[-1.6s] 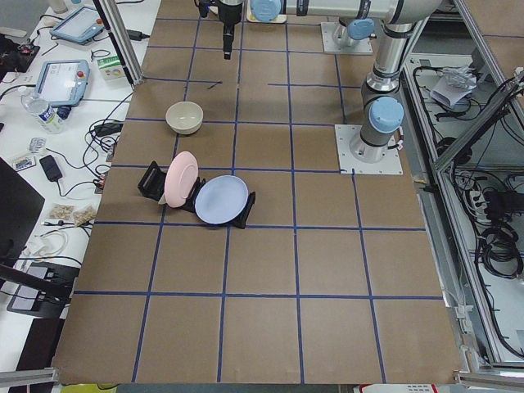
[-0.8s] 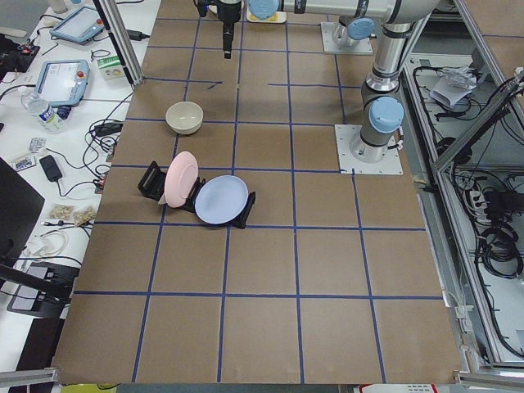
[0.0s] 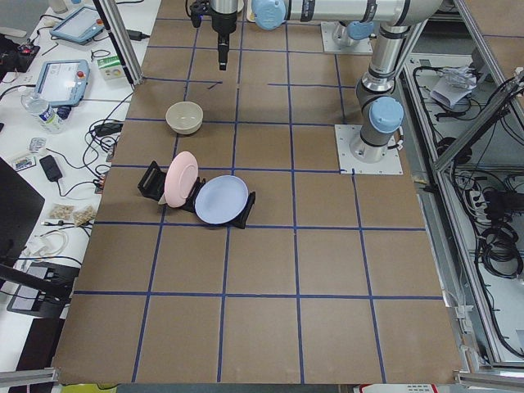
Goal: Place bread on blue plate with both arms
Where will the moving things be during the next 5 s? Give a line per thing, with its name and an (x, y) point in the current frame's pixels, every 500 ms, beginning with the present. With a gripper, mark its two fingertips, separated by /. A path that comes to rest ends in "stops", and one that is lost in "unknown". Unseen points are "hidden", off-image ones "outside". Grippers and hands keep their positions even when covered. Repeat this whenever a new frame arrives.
blue plate: (222, 200) (222, 200) (222, 200) (222, 200) (222, 200) (222, 200) (222, 200) (222, 200) (224, 196) (228, 180) (231, 145)
robot's left gripper: (223, 71)/(224, 54) (221, 100)/(216, 81) (232, 158)/(219, 138) (238, 195)/(223, 176) (239, 224)/(224, 205) (241, 230)/(228, 213) (239, 227)/(233, 219) (235, 222)/(235, 221) (234, 218)/(234, 218) (240, 201)/(240, 201) (243, 161)/(243, 161)
robot's right gripper: outside outside outside outside outside outside (259, 1)/outside (262, 7)/outside (261, 10)/(259, 0) stops

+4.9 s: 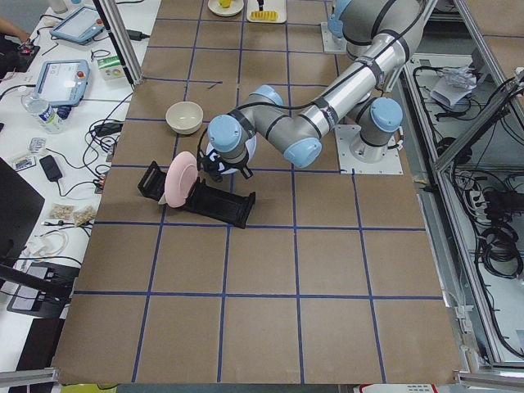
blue plate: (232, 151) (230, 106) (229, 66) (232, 66) (234, 71) (236, 76) stops
yellow ridged bread: (264, 16) (264, 16) (264, 16) (264, 16) (264, 16) (264, 15) (263, 14) hidden hidden hidden (233, 69)
robot's left gripper: (243, 167)/(243, 167) (237, 115)/(237, 115) (231, 82)/(231, 82) (233, 82)/(233, 82) (236, 87)/(236, 87) (234, 90)/(234, 90) (226, 89)/(227, 77) (224, 77)/(225, 60) (239, 65)/(240, 50) (247, 60)/(248, 45) (249, 60)/(250, 45)
robot's right gripper: (261, 12)/(259, 2) (261, 12)/(259, 3) (263, 14)/(261, 5) (263, 13)/(261, 5) (264, 15)/(262, 6) (264, 19)/(263, 11) (263, 17)/(263, 14) (253, 7)/(253, 6) (244, 28)/(243, 27) (234, 58)/(234, 57) (233, 72)/(233, 71)

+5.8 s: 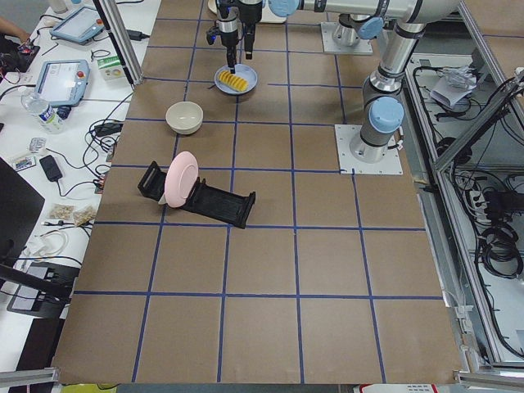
robot's right gripper: (234, 75)/(236, 67) (228, 50)/(230, 39) (235, 16)/(235, 4) outside outside outside outside outside (239, 0)/outside stops

